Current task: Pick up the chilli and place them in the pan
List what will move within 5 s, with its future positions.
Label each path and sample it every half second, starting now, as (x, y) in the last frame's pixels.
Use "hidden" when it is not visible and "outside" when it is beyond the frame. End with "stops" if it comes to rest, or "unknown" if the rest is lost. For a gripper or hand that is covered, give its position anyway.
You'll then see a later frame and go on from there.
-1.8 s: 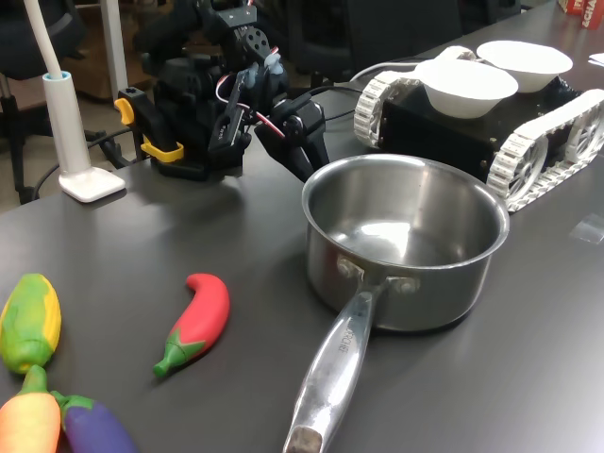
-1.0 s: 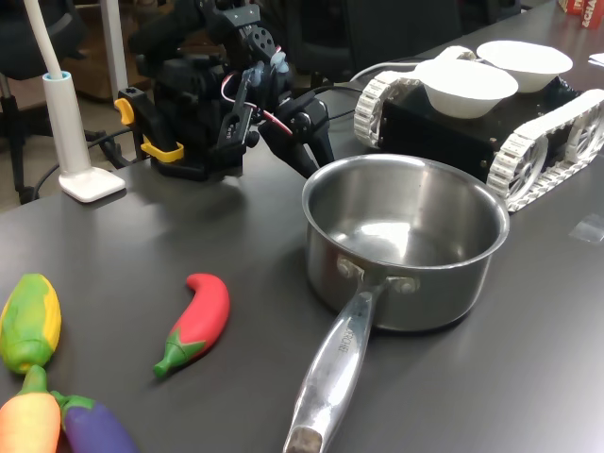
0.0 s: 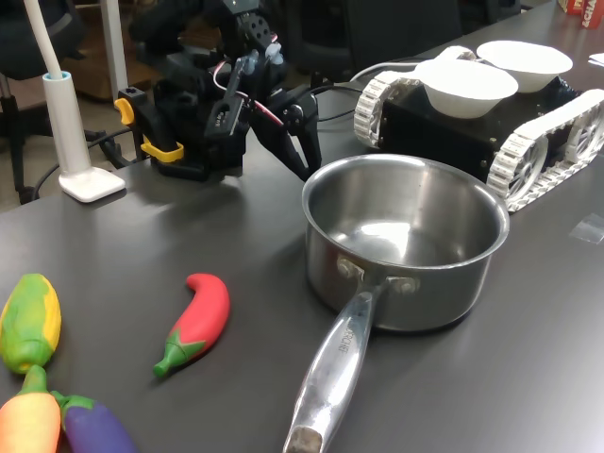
robot's right gripper: (320, 174) (308, 164) (305, 116) (278, 50) (237, 65) (187, 113) (174, 161) (171, 201) (175, 250) (198, 273) (208, 293)

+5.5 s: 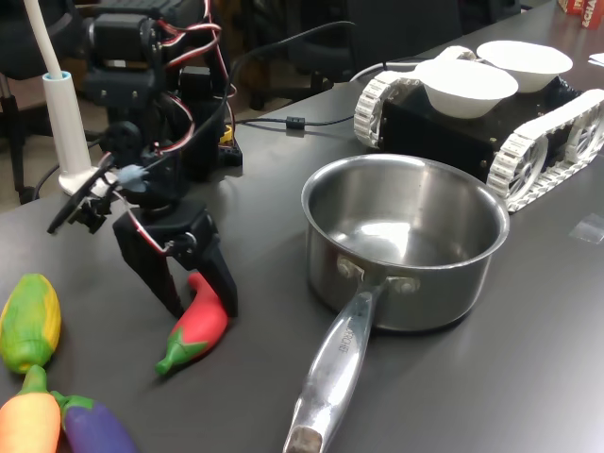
red chilli with green stem: (198, 323) (188, 323) (172, 275) (157, 227) (123, 144) (126, 88) (176, 69) (263, 79) (344, 107) (379, 143) (392, 161)
robot's right gripper: (203, 309) (187, 311) (186, 296) (184, 217) (154, 128) (153, 47) (206, 18) (294, 19) (384, 74) (407, 122) (416, 144)

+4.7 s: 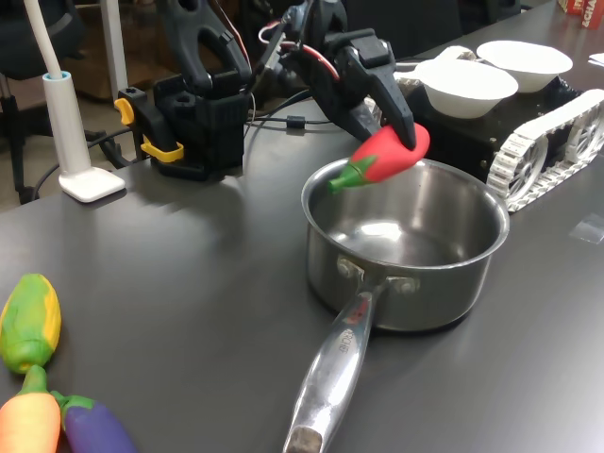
red chilli with green stem: (383, 157) (399, 164) (403, 200) (394, 264) stops
robot's right gripper: (411, 134) (418, 154) (433, 146) (439, 106) (436, 56) outside (372, 15) (355, 74) (347, 120) (337, 171) (342, 187)

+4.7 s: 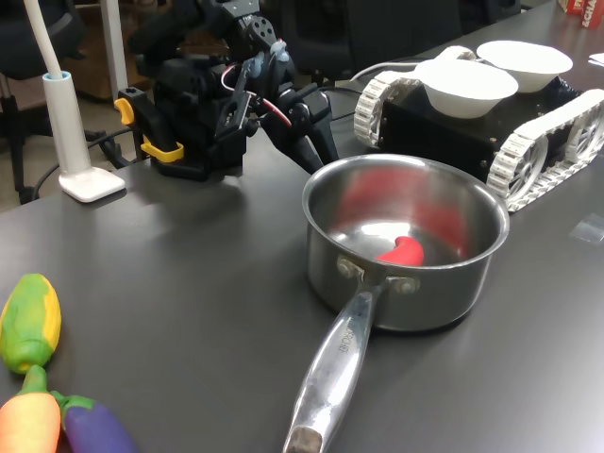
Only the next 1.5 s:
robot's right gripper: (338, 173) (343, 189) stops

